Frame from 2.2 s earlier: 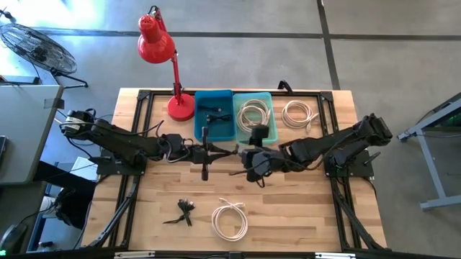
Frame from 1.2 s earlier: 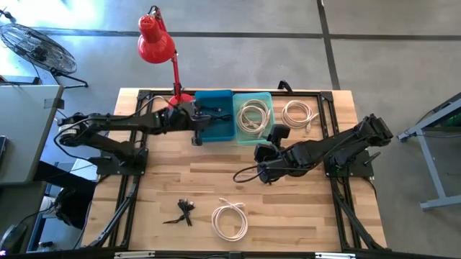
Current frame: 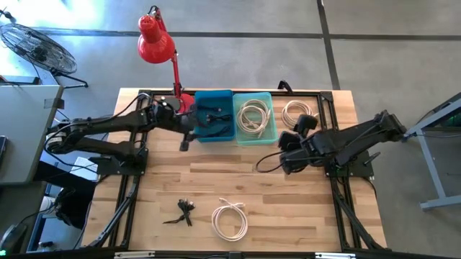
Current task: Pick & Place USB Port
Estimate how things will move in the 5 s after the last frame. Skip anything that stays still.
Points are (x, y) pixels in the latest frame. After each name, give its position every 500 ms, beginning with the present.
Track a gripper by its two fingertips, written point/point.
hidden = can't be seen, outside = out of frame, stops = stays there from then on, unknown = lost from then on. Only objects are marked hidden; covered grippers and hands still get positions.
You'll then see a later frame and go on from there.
black USB cable: (185, 212) (185, 212) (185, 212) (185, 212) (185, 212) (185, 212) (185, 212) (188, 211) (190, 210) (194, 207) (200, 203)
black USB cable: (180, 214) (180, 214) (180, 214) (180, 214) (180, 214) (180, 214) (180, 214) (183, 212) (185, 211) (189, 207) (194, 203)
robot's left gripper: (211, 130)/(209, 137) (203, 157)/(199, 164) (204, 165)/(200, 172) (203, 169)/(200, 176) (191, 186)/(190, 193) (183, 202)/(183, 208) (183, 211)/(179, 218) (188, 206)/(182, 211) (187, 206)/(182, 211) (191, 202)/(186, 207) (196, 196)/(192, 202)
robot's right gripper: (287, 139)/(291, 128) (301, 127)/(305, 116) (309, 116)/(315, 106) (306, 116)/(312, 105) (305, 121)/(310, 109) (305, 121)/(310, 109) (305, 121)/(310, 109) (303, 121)/(308, 109) stops

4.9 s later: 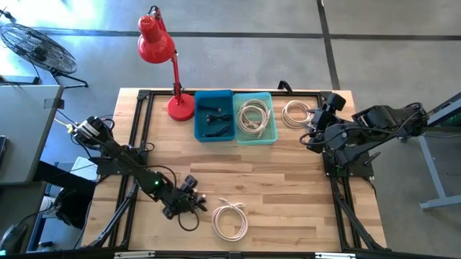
black USB cable: (200, 203) (200, 203) (202, 202) (202, 202) (202, 202) (203, 201) (211, 192) (224, 182) (230, 178) (238, 190) (245, 184)
black USB cable: (194, 203) (194, 203) (197, 202) (197, 202) (197, 202) (198, 201) (204, 191) (212, 182) (218, 177) (227, 186) (233, 181)
robot's left gripper: (196, 198)/(191, 204) (194, 200)/(194, 200) (198, 200)/(198, 200) (195, 195)/(194, 197) (198, 193)/(195, 203) (197, 195)/(195, 200) (201, 189)/(201, 191) (216, 176)/(216, 178) (220, 168)/(221, 170) (233, 179)/(233, 181) (239, 174)/(239, 176)
robot's right gripper: (301, 123)/(306, 111) (300, 123)/(305, 112) (288, 135)/(291, 123) (287, 138)/(290, 126) (287, 140)/(290, 128) (287, 140)/(289, 128) (286, 148)/(287, 136) (281, 159)/(280, 146) (262, 170)/(259, 158) (250, 164)/(251, 152) (256, 190)/(253, 178)

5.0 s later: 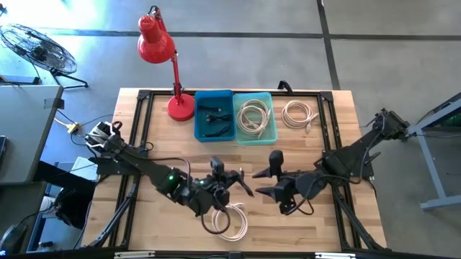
black USB cable: (245, 184) (253, 184) (256, 181) (262, 166) (269, 147) (261, 127) (255, 136) (254, 168) (254, 174) stops
black USB cable: (233, 181) (239, 180) (207, 188) (201, 190) stops
robot's left gripper: (239, 174)/(239, 176) (248, 174)/(247, 176) (252, 171)/(251, 173) (251, 167)/(249, 175) (238, 151)/(236, 162) (224, 150)/(222, 161) (218, 144)/(217, 154) (236, 154)/(234, 166) (250, 167)/(247, 180) (260, 168)/(256, 183) (260, 172)/(255, 186)
robot's right gripper: (256, 190)/(253, 178) (257, 196)/(253, 184) (255, 192)/(251, 182) (254, 183)/(253, 181) (264, 148)/(264, 146) (263, 124)/(263, 122) (252, 141)/(251, 139) (256, 174)/(255, 173) (260, 185)/(259, 184) (257, 183)/(256, 181) (255, 183)/(254, 181)

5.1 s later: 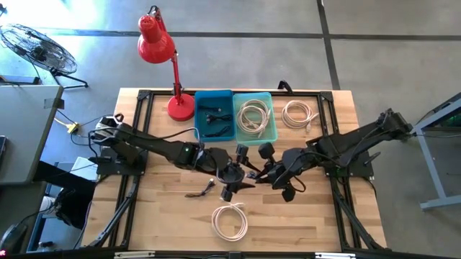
black USB cable: (254, 176) (254, 175) (256, 174) (254, 172) (250, 165) (240, 150) (231, 134) (223, 123) (220, 124) hidden (218, 124)
robot's left gripper: (260, 172)/(255, 186) (263, 168)/(258, 182) (261, 172)/(260, 174) (256, 168)/(256, 169) (250, 160)/(250, 162) (229, 140)/(228, 142) (222, 119)/(222, 121) (223, 117)/(223, 119) (222, 113)/(223, 120) (217, 120)/(217, 130) (209, 168)/(207, 178)
robot's right gripper: (255, 181)/(254, 180) (254, 181)/(254, 179) (255, 180)/(254, 177) (261, 181)/(258, 170) (279, 169)/(277, 157) (301, 157)/(302, 146) (304, 154)/(305, 143) (305, 151)/(306, 140) stops

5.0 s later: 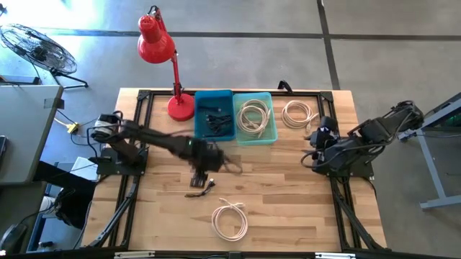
black USB cable: (201, 190) (201, 190) (201, 190) (201, 190) (201, 190) hidden hidden (217, 122) (218, 125) hidden (218, 126)
robot's left gripper: (209, 166)/(207, 176) (207, 174)/(208, 184) (203, 186)/(204, 196) (201, 186)/(201, 187) (204, 173)/(204, 174) (217, 134)/(217, 135) (216, 114)/(216, 115) (217, 111)/(217, 114) (215, 113)/(215, 121) (210, 136)/(207, 145) (213, 142)/(210, 151)
robot's right gripper: (303, 150)/(305, 140) (295, 158)/(296, 147) (290, 165)/(290, 154) (290, 166)/(290, 155) (289, 165)/(290, 154) (288, 165)/(288, 155) (288, 165)/(289, 155) (287, 170)/(287, 159) (288, 169)/(289, 159) (297, 144)/(302, 136) (301, 127)/(307, 119)

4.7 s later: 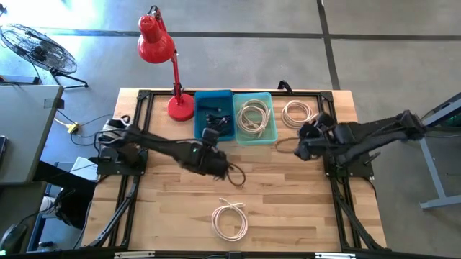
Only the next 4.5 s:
coiled white cable: (297, 115) (297, 115) (297, 115) (297, 115) (302, 113) (310, 113) (311, 122) (291, 145) (282, 173) (276, 189)
robot's left gripper: (213, 139)/(210, 148) (211, 142)/(209, 151) (212, 142)/(209, 151) (211, 144)/(208, 153) (211, 145)/(208, 154) (211, 144)/(210, 153) (221, 142)/(219, 151) (232, 141)/(230, 149) (259, 154)/(255, 164) (267, 169)/(261, 180)
robot's right gripper: (299, 135)/(304, 127) (299, 122)/(304, 114) (298, 123)/(301, 116) (296, 127)/(299, 120) (296, 127)/(297, 126) (304, 120)/(305, 119) (312, 133)/(312, 133) (294, 158)/(294, 158) (289, 189)/(289, 189) (286, 206)/(285, 205)

